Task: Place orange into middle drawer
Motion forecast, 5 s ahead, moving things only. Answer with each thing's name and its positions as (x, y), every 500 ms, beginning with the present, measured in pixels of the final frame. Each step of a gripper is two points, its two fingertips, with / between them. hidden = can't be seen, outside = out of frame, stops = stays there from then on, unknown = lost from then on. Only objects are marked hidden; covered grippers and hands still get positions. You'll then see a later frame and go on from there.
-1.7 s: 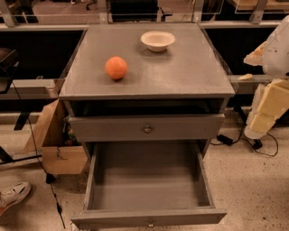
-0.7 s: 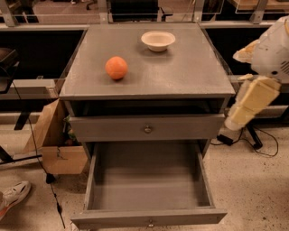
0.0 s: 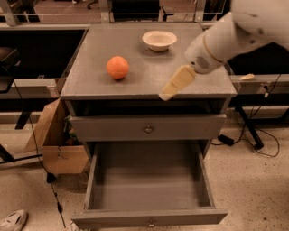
orange: (116, 68) (116, 68) (116, 68) (116, 68) (116, 68) (116, 68) (116, 68) (116, 68) (123, 66) (132, 62) (140, 68)
robot gripper with yellow fingers: (163, 97)/(186, 56) (140, 79)/(160, 48) (116, 60)/(135, 40) (114, 61)/(133, 41) (112, 60)/(131, 41) (107, 61)/(125, 44) (102, 67)/(120, 49) (100, 72)/(114, 56) (109, 71)/(120, 56) (118, 68)/(129, 52) (126, 75)/(137, 58)

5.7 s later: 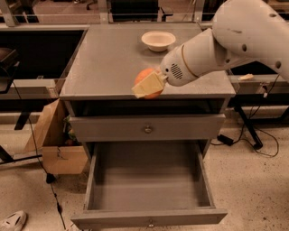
orange: (149, 83) (148, 83) (148, 99) (154, 131) (156, 156) (154, 161) (149, 172) (144, 182) (138, 184) (132, 186) (130, 189)
robot gripper with yellow fingers: (135, 92)/(145, 73) (134, 92)/(145, 73) (135, 107)/(144, 89) (141, 139)/(151, 122) (144, 164)/(154, 147) (142, 169)/(152, 152) (138, 178)/(147, 163) (133, 186)/(141, 174) (127, 188)/(135, 177) (122, 190)/(129, 180) (118, 191)/(127, 181)

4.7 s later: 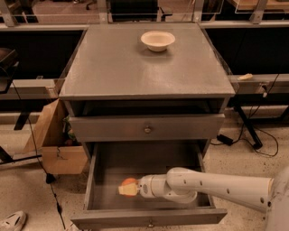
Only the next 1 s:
orange: (131, 187) (130, 190) (129, 193)
robot gripper with yellow fingers: (120, 190)/(127, 181) (117, 192)/(127, 181) (114, 194)/(126, 181)

